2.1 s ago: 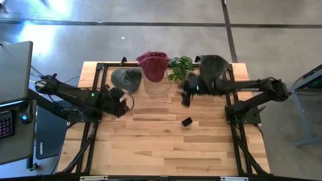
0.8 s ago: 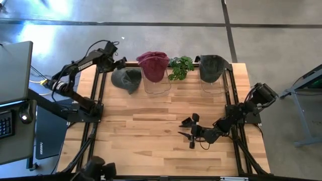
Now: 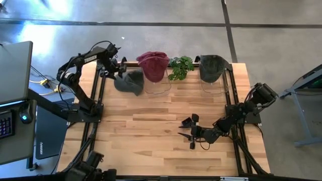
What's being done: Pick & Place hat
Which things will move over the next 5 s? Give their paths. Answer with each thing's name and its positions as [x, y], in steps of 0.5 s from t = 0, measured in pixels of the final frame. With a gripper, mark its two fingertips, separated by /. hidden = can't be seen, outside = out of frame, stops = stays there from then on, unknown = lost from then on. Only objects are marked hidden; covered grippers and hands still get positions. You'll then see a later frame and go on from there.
gray-green baseball cap: [129, 82] [129, 82] [129, 87] [134, 89] [134, 90] [135, 90] [136, 87] [137, 84] [136, 83] [136, 81] [141, 87]
robot's left gripper: [116, 79]/[122, 78] [113, 80]/[119, 79] [112, 86]/[118, 86] [119, 92]/[125, 92] [115, 95]/[121, 96] [119, 103]/[125, 104] [120, 95]/[125, 98] [124, 90]/[130, 92] [129, 83]/[132, 84] [126, 80]/[126, 80] [127, 93]/[127, 93]

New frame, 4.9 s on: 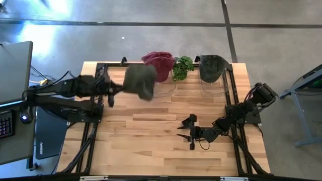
gray-green baseball cap: [139, 81] [150, 107] [158, 127] [163, 133] [165, 134] [166, 134] [166, 131] [166, 129] [166, 127] [166, 128] [168, 125]
robot's left gripper: [126, 86]/[126, 86] [129, 119]/[129, 119] [138, 121]/[138, 121] [135, 131]/[135, 131] [138, 126]/[138, 126] [142, 128]/[142, 128] [142, 127]/[142, 127] [143, 127]/[143, 127] [143, 126]/[143, 126] stops
robot's right gripper: [177, 134]/[177, 129] [173, 119]/[175, 114] [164, 127]/[164, 126] [176, 154]/[176, 154] [169, 140]/[169, 140] [169, 147]/[169, 147] [173, 154]/[173, 154] [173, 135]/[172, 131] [184, 144]/[183, 134] [174, 149]/[173, 140] [173, 140]/[173, 140]

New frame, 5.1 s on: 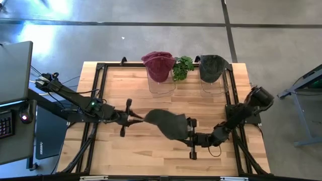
gray-green baseball cap: [168, 124] [192, 99] [215, 82] [212, 70] [211, 68] [212, 68] [212, 68] [214, 68] [213, 70] [220, 72] [216, 70]
robot's left gripper: [144, 119]/[143, 121] [135, 106]/[135, 113] [136, 107]/[136, 114] [136, 108]/[137, 115] [136, 109]/[136, 116] [136, 109]/[136, 117] [136, 107]/[136, 115] [138, 104]/[139, 111] stops
robot's right gripper: [175, 140]/[175, 139] [189, 110]/[189, 110] [208, 83]/[208, 83] [206, 56]/[206, 56] [209, 63]/[209, 63] [208, 66]/[208, 66] [216, 58]/[216, 58] [221, 73]/[221, 73] [217, 72]/[217, 72] [228, 66]/[228, 66] [218, 68]/[218, 68]

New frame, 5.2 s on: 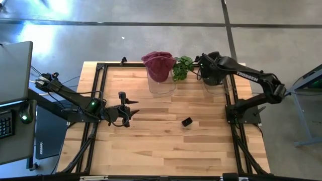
robot's left gripper: [139, 102]/[139, 109] [139, 102]/[139, 109] [139, 102]/[139, 109] [139, 102]/[139, 109] [139, 102]/[139, 110] [139, 105]/[139, 112] [135, 95]/[137, 101] [138, 81]/[140, 82] [144, 70]/[144, 70] [147, 63]/[147, 63] [142, 71]/[142, 71]
robot's right gripper: [215, 68]/[215, 68] [210, 61]/[210, 61] [212, 64]/[211, 59] [210, 82]/[212, 76] [211, 82]/[211, 82] [209, 79]/[209, 79] [205, 90]/[205, 90] [201, 83]/[201, 83] [188, 106]/[188, 106] [184, 127]/[184, 127] [182, 131]/[182, 131]

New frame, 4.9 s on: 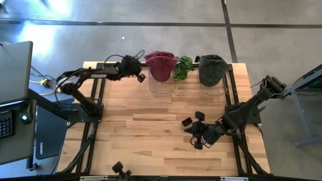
robot's left gripper: [142, 68]/[142, 68] [143, 86]/[143, 86] [126, 92]/[126, 92] [123, 93]/[123, 93] [127, 95]/[127, 95] [128, 100]/[128, 100] stops
robot's right gripper: [185, 130]/[185, 130] [179, 122]/[179, 121] [192, 102]/[192, 102] [199, 100]/[199, 100] [199, 100]/[199, 100] [200, 98]/[200, 98] [204, 91]/[204, 91] [202, 100]/[202, 100] stops

